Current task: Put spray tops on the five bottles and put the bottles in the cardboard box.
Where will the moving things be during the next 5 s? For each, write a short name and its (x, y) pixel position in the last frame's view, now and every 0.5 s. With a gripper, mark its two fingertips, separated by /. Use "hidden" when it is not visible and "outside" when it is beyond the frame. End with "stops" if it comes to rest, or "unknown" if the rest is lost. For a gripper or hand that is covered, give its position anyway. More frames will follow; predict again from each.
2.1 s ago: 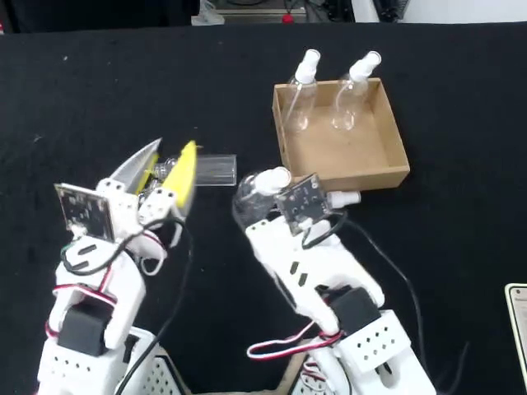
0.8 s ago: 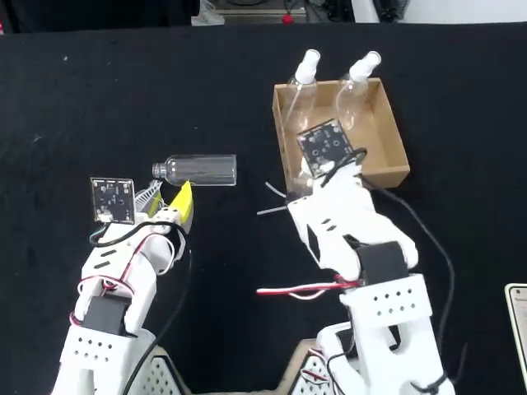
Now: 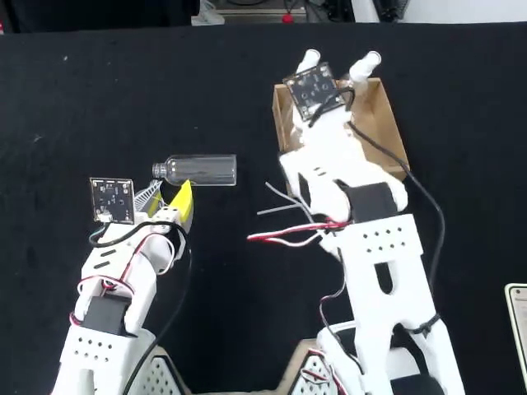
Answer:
clear bottle with white spray top: (306, 132) (319, 115) (315, 121) (313, 121) (312, 121) (311, 121) (307, 123) (305, 122) (305, 121) (307, 122) (310, 122)
right gripper: (282, 149)/(320, 137) (300, 119)/(336, 117) (296, 123)/(331, 120) (294, 123)/(330, 119) (293, 122)/(329, 118) (292, 122)/(328, 118) (290, 125)/(326, 120) (287, 122)/(323, 118) (286, 121)/(324, 117) (288, 121)/(330, 116) (289, 120)/(337, 115)

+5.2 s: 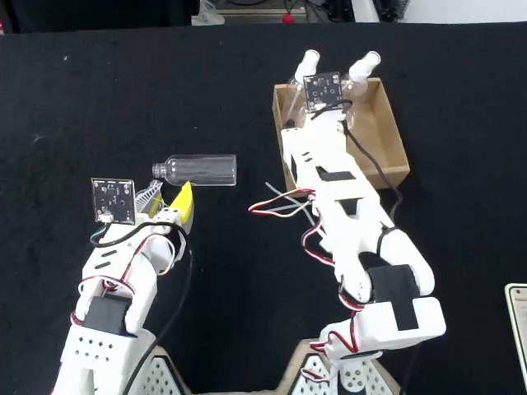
clear bottle without top: (197, 170) (197, 170) (197, 170) (197, 170) (197, 170) (197, 170) (197, 170) (196, 172) (205, 184) (229, 207) (248, 227)
left gripper: (161, 180)/(189, 181) (161, 180)/(189, 181) (161, 180)/(189, 181) (135, 180)/(160, 176) (108, 180)/(131, 170) (82, 180)/(103, 165) (49, 178)/(68, 158) stops
right gripper: (290, 120)/(339, 115) (288, 119)/(344, 114) (287, 118)/(349, 112) (264, 136)/(317, 124) (242, 155)/(285, 136) (219, 174)/(254, 148) (184, 185)/(200, 151) (182, 187)/(194, 154) (192, 193)/(208, 167) (212, 209)/(233, 190) (228, 222)/(254, 208)

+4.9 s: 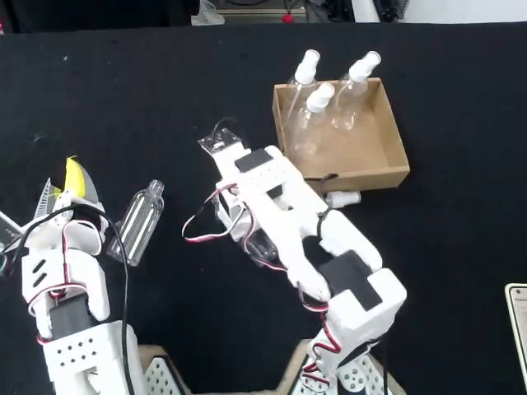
clear bottle without top: (248, 226) (250, 228) (249, 232) (245, 238) (238, 243) (236, 242) (234, 248) (241, 240) (281, 223) (365, 218) (449, 212)
left gripper: (50, 178)/(68, 158) (51, 177)/(70, 157) (52, 176)/(71, 157) (52, 176)/(71, 157) (52, 176)/(71, 157) (52, 176)/(71, 157) (52, 176)/(71, 157) (52, 176)/(71, 157) (56, 176)/(76, 157) (79, 174)/(101, 158) (102, 172)/(126, 159)
right gripper: (228, 222)/(254, 208) (229, 223)/(257, 209) (229, 227)/(257, 211) (224, 233)/(251, 216) (216, 238)/(242, 220) (212, 236)/(238, 218) (209, 240)/(234, 221) (217, 232)/(243, 214) (258, 212)/(290, 197) (348, 199)/(380, 201) (437, 187)/(469, 206)

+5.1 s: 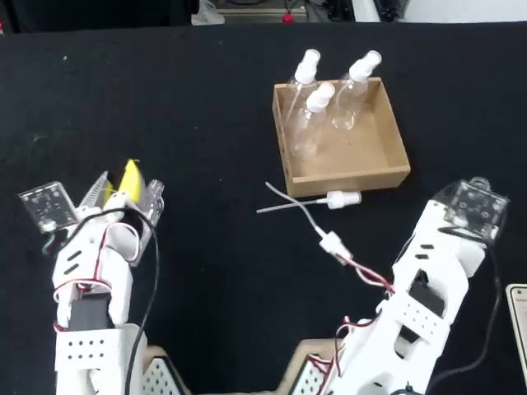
clear bottle without top: (466, 211) (469, 206) (467, 199) (465, 199) (463, 204) (462, 208) (461, 212) (459, 214) hidden hidden hidden
right gripper: (455, 184)/(487, 207) (462, 176)/(492, 205) (461, 172)/(488, 200) (461, 172)/(486, 200) (458, 179)/(485, 205) (460, 181)/(485, 206) (460, 181)/(486, 206) (454, 184)/(485, 205) (452, 183)/(484, 204) stops

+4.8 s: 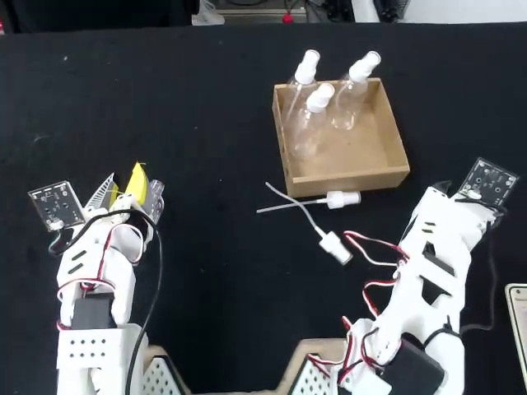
clear bottle without top: hidden hidden hidden hidden (469, 212) (481, 212) hidden hidden hidden hidden hidden
left gripper: (114, 173)/(137, 162) (114, 173)/(137, 162) (114, 173)/(137, 162) (114, 173)/(137, 162) (135, 178)/(159, 171) (189, 200)/(211, 202) (247, 232)/(257, 245) (304, 264)/(304, 288) (327, 251)/(330, 287) (339, 234)/(345, 276) (334, 241)/(337, 264)
right gripper: (450, 182)/(483, 202) (450, 182)/(483, 203) (451, 182)/(483, 203) (454, 181)/(485, 202) (464, 180)/(495, 201) (476, 190)/(508, 209) (477, 215)/(510, 231) (479, 240)/(512, 252) (483, 248)/(515, 260) (487, 250)/(519, 264) (487, 250)/(519, 264)

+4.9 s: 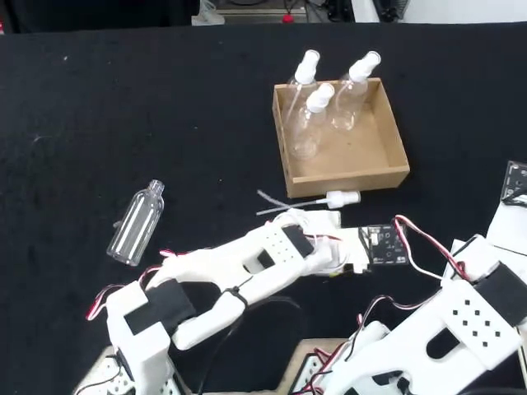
white spray top with tube: (315, 230) (307, 236) (300, 243) (296, 246) (300, 245) (300, 244) hidden (192, 238) (168, 235) (172, 235) (175, 234)
left gripper: (336, 240)/(338, 265) (325, 242)/(330, 261) (313, 244)/(321, 258) (312, 240)/(323, 251) (327, 227)/(342, 239) (319, 222)/(339, 238) (276, 220)/(290, 230) (204, 211)/(219, 218) (170, 206)/(187, 209) (174, 205)/(191, 206) (176, 206)/(194, 207)
right gripper: (487, 250)/(519, 264) (487, 250)/(519, 264) (487, 251)/(519, 265) (488, 251)/(519, 265) (488, 251)/(520, 265) (487, 251)/(519, 265) (468, 243)/(501, 255) (397, 229)/(433, 233) (323, 221)/(359, 217) (314, 216)/(350, 210) (314, 216)/(350, 211)

